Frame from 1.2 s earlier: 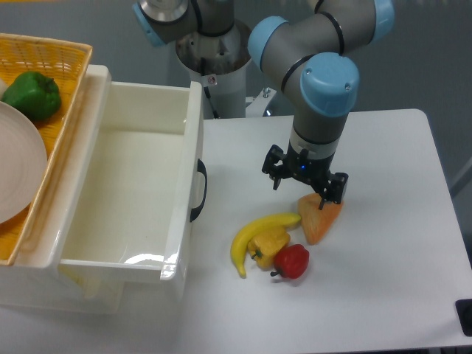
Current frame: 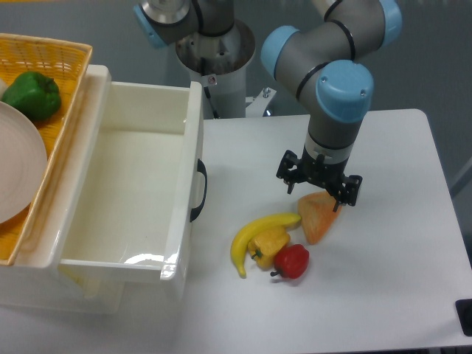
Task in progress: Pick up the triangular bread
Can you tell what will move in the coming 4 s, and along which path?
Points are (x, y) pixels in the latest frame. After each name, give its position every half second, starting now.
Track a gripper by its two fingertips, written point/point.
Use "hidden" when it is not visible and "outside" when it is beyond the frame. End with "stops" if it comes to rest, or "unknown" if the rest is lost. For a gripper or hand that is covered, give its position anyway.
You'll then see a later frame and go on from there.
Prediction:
gripper: (334, 207)/(292, 191) (336, 216)/(296, 200) (343, 218)/(307, 200) (335, 215)/(301, 197) (336, 221)/(302, 203) (339, 220)/(305, 202) (331, 218)/(304, 202) (325, 215)/(323, 214) (332, 219)/(332, 218)

